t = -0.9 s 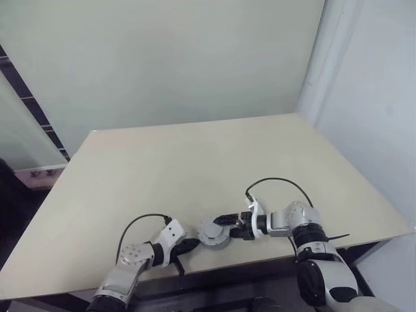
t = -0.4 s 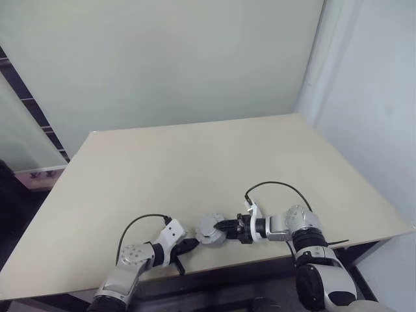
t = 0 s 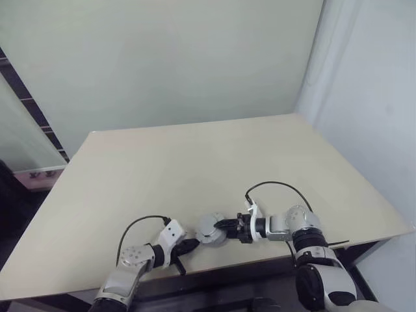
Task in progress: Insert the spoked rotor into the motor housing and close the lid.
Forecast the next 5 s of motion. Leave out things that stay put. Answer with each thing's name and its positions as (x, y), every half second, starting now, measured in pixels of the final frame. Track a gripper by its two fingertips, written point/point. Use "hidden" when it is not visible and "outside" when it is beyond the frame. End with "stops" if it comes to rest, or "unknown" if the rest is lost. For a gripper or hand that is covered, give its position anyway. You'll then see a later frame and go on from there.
round gray motor housing: (211, 229) (209, 229) (207, 229) (199, 220) (193, 211) (193, 210) (192, 207) (172, 201) (152, 195) (141, 199) (136, 202)
left gripper: (200, 242)/(187, 234) (193, 237)/(176, 226) (190, 222)/(188, 226) (189, 211)/(189, 218) (188, 201)/(188, 211) (187, 202)/(187, 211) (185, 202)/(186, 211) (168, 196)/(169, 204) (152, 190)/(152, 198) (142, 193)/(143, 201) (137, 195)/(138, 203)
right gripper: (214, 226)/(215, 230) (211, 226)/(213, 231) (209, 226)/(211, 231) (203, 216)/(204, 223) (198, 207)/(199, 215) (196, 205)/(198, 214) (194, 202)/(199, 213) (195, 204)/(204, 202) (196, 207)/(209, 190) (196, 211)/(210, 191) (196, 213)/(209, 193)

